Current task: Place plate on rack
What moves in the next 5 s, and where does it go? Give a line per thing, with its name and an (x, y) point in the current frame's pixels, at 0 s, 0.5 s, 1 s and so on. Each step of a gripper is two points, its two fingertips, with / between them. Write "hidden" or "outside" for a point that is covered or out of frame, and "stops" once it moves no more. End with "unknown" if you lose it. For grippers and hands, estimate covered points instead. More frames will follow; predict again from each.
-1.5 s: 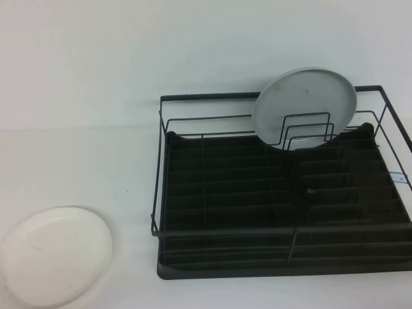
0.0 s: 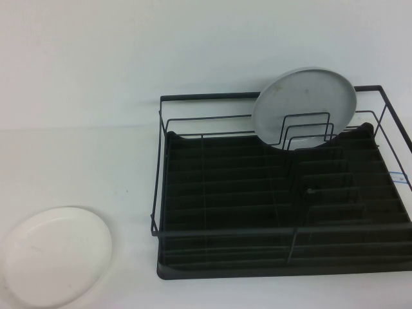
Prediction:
white plate: (55, 257) (55, 257) (55, 257) (55, 257) (55, 257) (55, 257) (55, 257) (55, 257) (55, 250) (50, 214) (30, 177)
robot's left gripper: outside outside outside outside outside outside outside/(9, 241) (2, 260)/(23, 255) (13, 265)/(21, 263) (0, 220)/(1, 220) outside

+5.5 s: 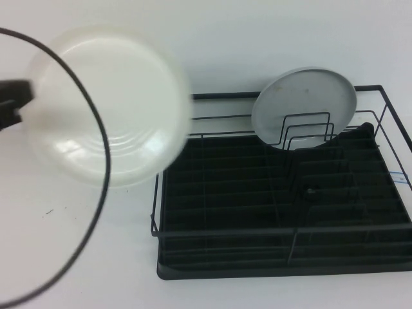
white plate: (108, 106) (187, 151) (212, 214) (217, 222) (214, 208) (222, 204) (233, 202) (232, 203) (250, 159) (313, 69) (330, 78)
robot's left gripper: (36, 89)/(36, 89) (116, 114)/(116, 114) (147, 153)/(147, 153) (153, 156)/(153, 156) (156, 148)/(156, 148) (185, 135)/(186, 136) (187, 135)/(188, 136) (181, 115)/(192, 130) (95, 30)/(109, 43) (57, 145)/(57, 145) outside
robot's right gripper: outside outside outside (404, 218)/outside (354, 207)/(364, 192) (280, 189)/(292, 179) (277, 181)/(282, 179) (277, 189)/(280, 186) (284, 130)/(288, 125) (362, 10)/(368, 1) (346, 50)/(348, 42)

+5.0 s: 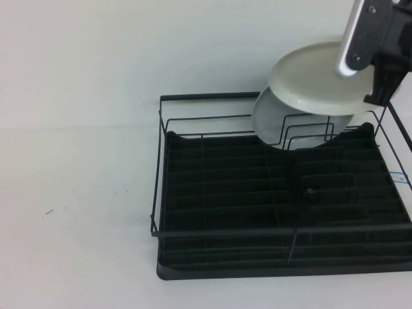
white plate: (330, 78) (326, 103) (321, 121) (317, 121) (305, 122) (306, 120) (307, 117) stops
robot's right gripper: (346, 50)/(348, 42) (332, 77)/(334, 69) (325, 100)/(326, 94) (320, 102)/(320, 95) (302, 103)/(302, 97) (299, 102)/(301, 90) (298, 95)/(309, 67) (310, 53)/(329, 23) outside outside outside

